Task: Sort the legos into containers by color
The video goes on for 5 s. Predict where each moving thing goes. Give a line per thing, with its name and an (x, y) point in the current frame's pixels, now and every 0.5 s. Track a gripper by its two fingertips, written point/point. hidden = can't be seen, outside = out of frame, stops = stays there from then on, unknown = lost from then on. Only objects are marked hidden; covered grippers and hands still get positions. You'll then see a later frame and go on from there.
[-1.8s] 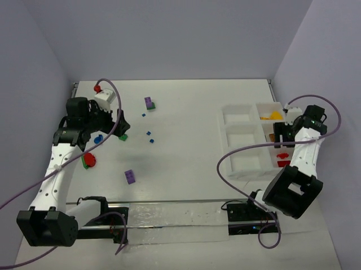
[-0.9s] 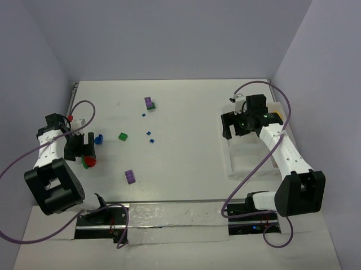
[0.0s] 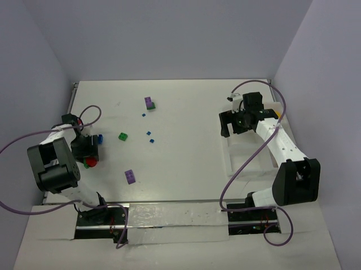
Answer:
red rounded lego: (91, 160) (104, 147) (134, 129) (159, 127) hidden hidden (170, 127) (181, 133) (175, 145) (172, 149) (171, 149)
flat green lego plate: (86, 162) (99, 149) hidden hidden hidden hidden hidden (176, 130) (169, 143) (166, 147) (165, 147)
robot's left gripper: (85, 162)/(98, 160) (94, 156)/(104, 155) (140, 123)/(148, 130) (158, 125)/(166, 134) (159, 124)/(167, 133) (162, 124)/(170, 133) (155, 118)/(169, 132) (151, 125)/(156, 133) (163, 139)/(162, 149) (167, 142)/(166, 149) (168, 144)/(167, 148)
robot's right gripper: (222, 134)/(238, 129) (215, 130)/(231, 126) (190, 119)/(200, 119) (168, 123)/(179, 121) (164, 127)/(174, 125) (164, 129)/(168, 128) (168, 129)/(171, 128) (183, 134)/(185, 130) (176, 148)/(176, 142) (173, 152)/(172, 146) (172, 151)/(171, 146)

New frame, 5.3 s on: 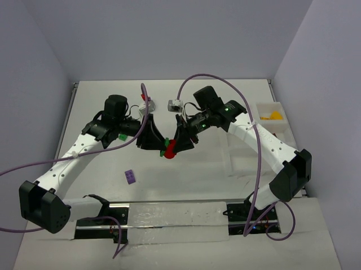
red rounded lego: (171, 149) (202, 142) (230, 147) (256, 154) (276, 159) (276, 159) hidden hidden hidden hidden hidden
flat green lego plate: (165, 147) (154, 137) (151, 133) (149, 132) (148, 131) (151, 122) (157, 97) (162, 95) (165, 93) (191, 94) (231, 100)
robot's left gripper: (167, 143)/(166, 147) (154, 131)/(155, 135) (148, 126)/(151, 129) (147, 126)/(150, 129) (148, 130)/(151, 133) (152, 123)/(155, 125) (156, 96)/(160, 93) (163, 93)/(165, 90) (164, 92)/(167, 89) (156, 92)/(166, 82) (136, 87)/(152, 82)
robot's right gripper: (173, 151)/(172, 146) (207, 143)/(209, 138) (276, 142)/(283, 141) (280, 152)/(287, 151) (272, 143)/(291, 140) (214, 120)/(229, 115) (179, 105)/(194, 100) (163, 102)/(176, 100) (165, 93)/(167, 92) (176, 94)/(178, 93) (242, 102)/(244, 102)

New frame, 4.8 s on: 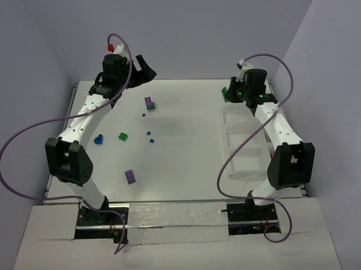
flat green lego plate: (225, 94) (240, 108) (241, 113) (239, 119) (239, 119) (239, 119) hidden hidden hidden hidden hidden
purple rounded lego: (148, 102) (148, 102) (148, 102) (148, 102) (149, 102) (156, 101) (165, 91) stops
green rectangular lego: (151, 106) (151, 106) (151, 106) (151, 106) (153, 106) (160, 105) (171, 95) (174, 96) hidden hidden hidden
robot's left gripper: (140, 79)/(155, 74) (137, 95)/(153, 90) (138, 99)/(153, 94) (142, 103)/(156, 99) (145, 104)/(151, 103) (153, 98)/(158, 97) (164, 93)/(165, 91) (167, 94)/(168, 92) stops
robot's right gripper: (224, 95)/(226, 95) (243, 108)/(246, 108) (242, 114)/(246, 114) (234, 110)/(251, 109) (228, 102)/(246, 100) (205, 98)/(220, 91) (173, 109)/(183, 93) (172, 101)/(179, 89) (172, 99)/(176, 92) (170, 98)/(174, 91) (172, 100)/(176, 94)

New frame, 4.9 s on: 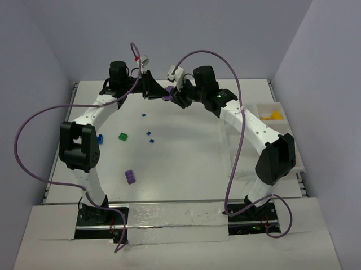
purple rounded lego: (169, 93) (156, 89) (150, 91) (150, 95) (151, 97) (153, 99) (161, 110) (167, 118) (167, 118) (179, 119) (199, 120)
robot's left gripper: (167, 94)/(168, 93) (155, 89)/(157, 88) (148, 92)/(152, 93) (147, 96)/(152, 98) (149, 97)/(153, 99) (149, 98)/(152, 100) (163, 112)/(163, 116) (167, 116)/(167, 122) (168, 117)/(167, 122) (168, 114)/(167, 123) (150, 118)/(150, 132)
robot's right gripper: (171, 100)/(175, 94) (196, 110)/(200, 105) (236, 118)/(241, 113) (240, 114)/(245, 110) (238, 115)/(244, 113) (234, 114)/(249, 107) (189, 111)/(198, 98) (174, 117)/(178, 101) (168, 123)/(171, 108) (169, 120)/(170, 114) (200, 121)/(203, 116)

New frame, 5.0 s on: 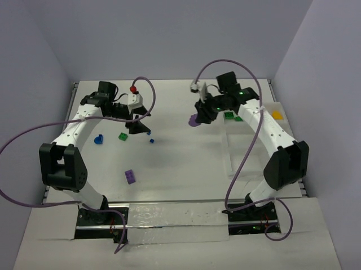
purple rounded lego: (195, 120) (245, 124) (247, 133) (249, 137) stops
purple rectangular lego brick: (130, 177) (130, 177) (130, 177) hidden hidden hidden (166, 124) (167, 115) (184, 111) (203, 107) (238, 125)
robot's left gripper: (151, 116)/(151, 131) (144, 141)/(141, 156) (139, 159)/(132, 172) (131, 173)/(122, 186) (134, 175)/(126, 185) (141, 159)/(137, 164) (169, 120)/(169, 126) (172, 111)/(173, 118) (172, 112)/(174, 118) (162, 104)/(171, 123) (124, 110)/(140, 116)
robot's right gripper: (196, 121)/(198, 116) (243, 125)/(249, 121) (247, 134)/(252, 131) (241, 136)/(255, 129) (239, 128)/(254, 121) (223, 120)/(237, 113) (181, 117)/(189, 112) (169, 118)/(175, 116) (168, 115)/(169, 115) (194, 110)/(197, 109) (242, 127)/(245, 126)

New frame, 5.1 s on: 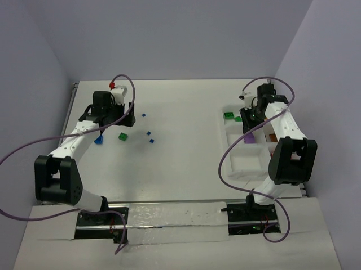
purple rectangular lego brick: (246, 131) (241, 134) (236, 138) (232, 140) stops
small green square lego: (123, 137) (123, 137) (123, 137) (127, 134) hidden hidden hidden (211, 99) (241, 109) (239, 115) (239, 116)
robot's left gripper: (118, 117)/(135, 120) (114, 131)/(130, 132) (117, 139)/(128, 140) (125, 134)/(130, 135) (153, 111)/(157, 116) (165, 112)/(168, 117) (163, 108)/(172, 119) (151, 102)/(166, 112) (134, 110)/(149, 115) (97, 132)/(114, 133) (92, 144)/(107, 144)
robot's right gripper: (244, 132)/(248, 131) (238, 135)/(250, 132) (232, 118)/(248, 114) (203, 110)/(216, 106) (172, 108)/(181, 107) (165, 110)/(172, 110) (167, 112)/(168, 112) (219, 99)/(222, 98) (239, 110)/(243, 109) (234, 119)/(250, 116) (228, 106)/(244, 103)

